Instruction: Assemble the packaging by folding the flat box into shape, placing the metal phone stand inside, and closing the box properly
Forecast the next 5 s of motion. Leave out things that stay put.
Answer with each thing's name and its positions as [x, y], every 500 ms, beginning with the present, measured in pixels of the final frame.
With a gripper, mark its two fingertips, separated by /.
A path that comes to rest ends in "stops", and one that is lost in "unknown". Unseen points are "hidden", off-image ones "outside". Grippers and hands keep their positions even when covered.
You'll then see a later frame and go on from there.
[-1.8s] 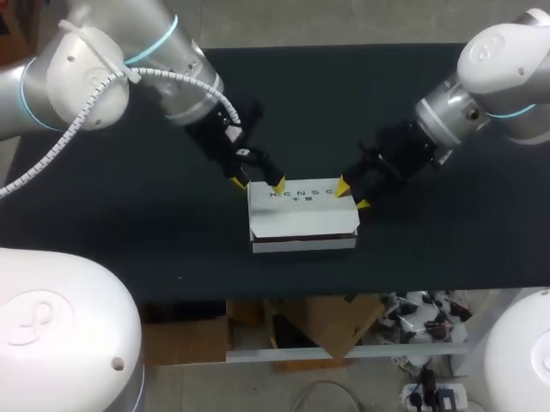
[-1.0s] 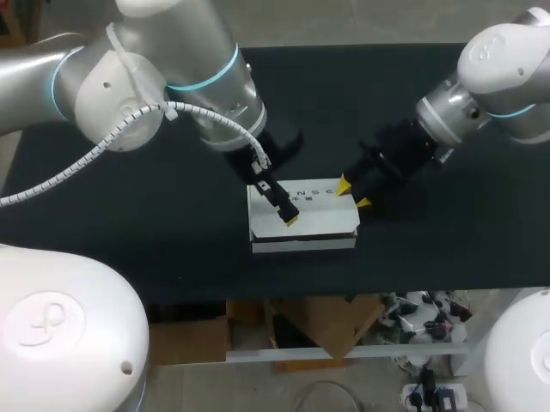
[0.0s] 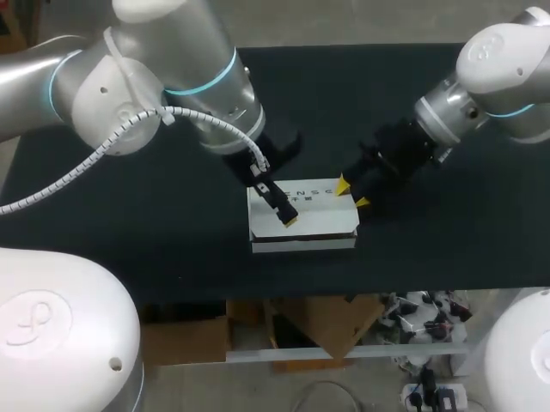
left gripper: [286, 227]/[289, 227] [278, 223]/[282, 222] [278, 226]/[282, 225] [280, 227]/[283, 226] [281, 224]/[284, 223] [281, 223]/[284, 222] [281, 225]/[284, 224] [279, 222]/[283, 221] [280, 218]/[284, 217] [283, 216]/[286, 215] [288, 222]/[291, 221]

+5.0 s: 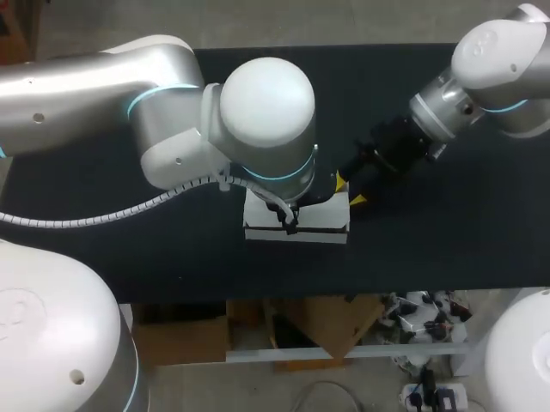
left gripper: [288, 222]/[291, 221] [291, 226]/[295, 225] [289, 224]/[292, 223] [274, 216]/[278, 215] [272, 216]/[275, 215] [273, 216]/[276, 215] [276, 220]/[280, 219] [277, 223]/[281, 222] [278, 220]/[281, 219] [279, 216]/[282, 215] [280, 213]/[284, 212]

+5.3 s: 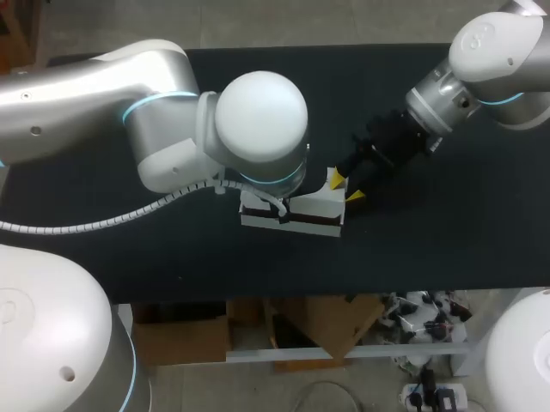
left gripper: [281, 211]/[284, 210] [284, 211]/[288, 211] [288, 212]/[291, 211] [291, 214]/[294, 213] [293, 219]/[296, 218] [293, 216]/[297, 215] [285, 211]/[288, 210] [279, 209]/[283, 208] [281, 210]/[284, 210] [283, 216]/[287, 215] [284, 223]/[287, 222]

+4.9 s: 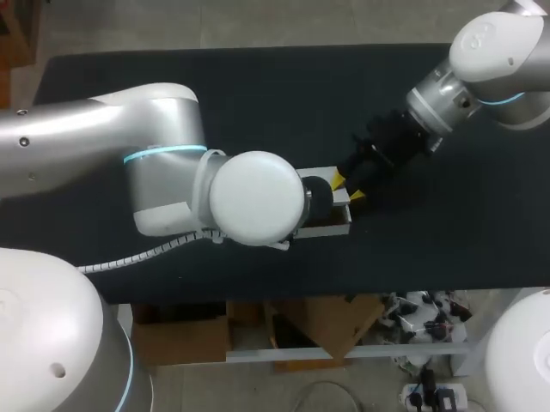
right gripper: [332, 191]/[348, 201] [332, 191]/[348, 201] [331, 191]/[346, 201] [331, 191]/[346, 201] [331, 191]/[346, 199] [337, 194]/[347, 199] [344, 197]/[348, 200] [343, 201]/[345, 203] [339, 205]/[341, 207] stops

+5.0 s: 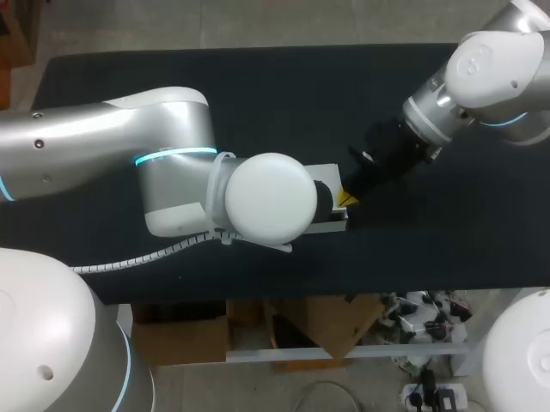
left gripper: [285, 222]/[289, 221] [284, 224]/[287, 223] [283, 225]/[286, 224] [280, 227]/[283, 226] [276, 228]/[279, 227] [269, 221]/[272, 220] [261, 214]/[264, 213] [260, 217]/[263, 216] [258, 219]/[262, 217] [257, 221]/[261, 219] [256, 224]/[259, 222]

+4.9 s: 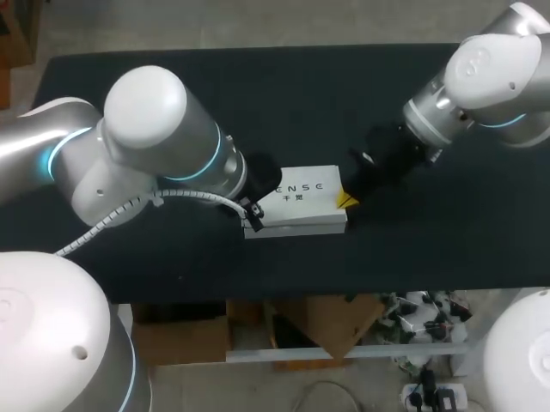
left gripper: [256, 223]/[260, 221] [255, 225]/[259, 223] [255, 223]/[259, 221] [256, 221]/[261, 219] [257, 219]/[265, 217] [259, 217]/[268, 215] [249, 231]/[281, 239] [245, 238]/[290, 252] [249, 242]/[297, 254] [260, 259]/[310, 268] [269, 273]/[321, 281]
right gripper: [338, 207]/[340, 209] [336, 213]/[339, 215] [334, 208]/[336, 209] [338, 202]/[342, 205] [343, 196]/[350, 201] [348, 190]/[357, 197] [374, 178]/[388, 175] [391, 172]/[408, 162] [399, 168]/[416, 156] [414, 161]/[431, 139] [426, 159]/[443, 130]

